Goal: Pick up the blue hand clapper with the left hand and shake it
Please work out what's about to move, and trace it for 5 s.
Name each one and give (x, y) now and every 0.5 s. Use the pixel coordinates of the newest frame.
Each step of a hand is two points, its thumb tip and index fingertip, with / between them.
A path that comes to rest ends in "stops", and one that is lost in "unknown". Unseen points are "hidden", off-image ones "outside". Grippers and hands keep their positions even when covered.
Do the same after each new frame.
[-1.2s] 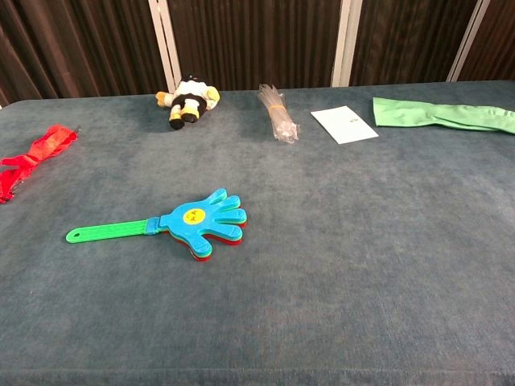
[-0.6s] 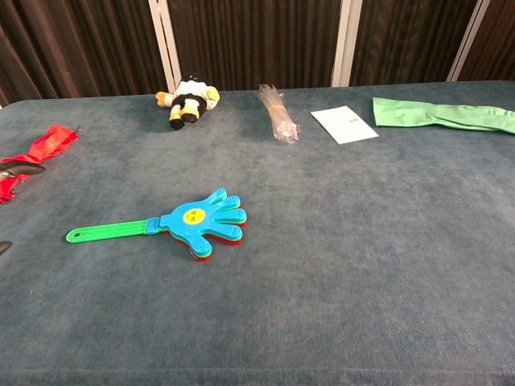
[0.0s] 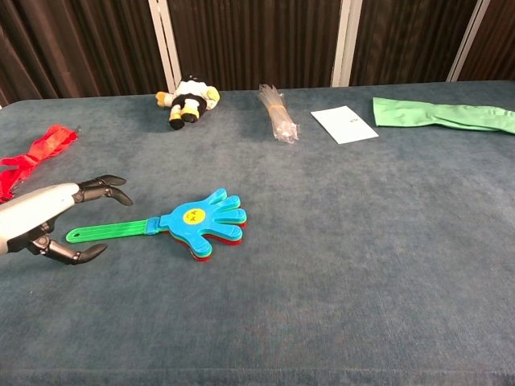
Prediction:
blue hand clapper with green handle: (172, 224) (172, 224) (172, 224) (171, 224) (167, 214) (166, 208) (160, 192) (129, 135) (70, 70) (164, 159) (148, 96)
left robot hand: (107, 245)/(132, 203) (134, 245)/(154, 212) (143, 241)/(158, 218) (146, 239)/(155, 220) (142, 226)/(151, 209) (139, 220)/(149, 203) (137, 211)/(146, 193) (115, 159)/(122, 138) (66, 91)/(85, 73) (135, 194)/(149, 164) (117, 137)/(131, 105)

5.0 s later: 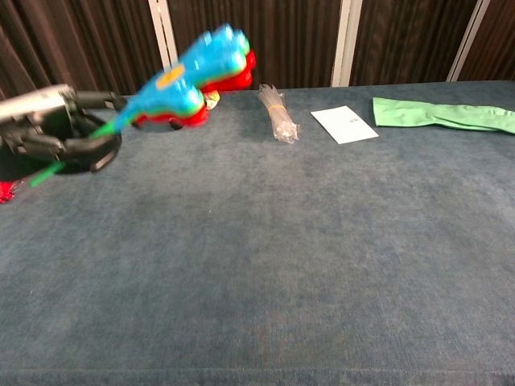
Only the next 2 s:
blue hand clapper with green handle: (148, 96) (179, 199) (165, 203) (163, 212) (163, 216)
left robot hand: (117, 137)/(131, 105) (148, 220)/(162, 197) (138, 217)/(156, 186) (123, 211)/(153, 159) (93, 177)/(130, 117)

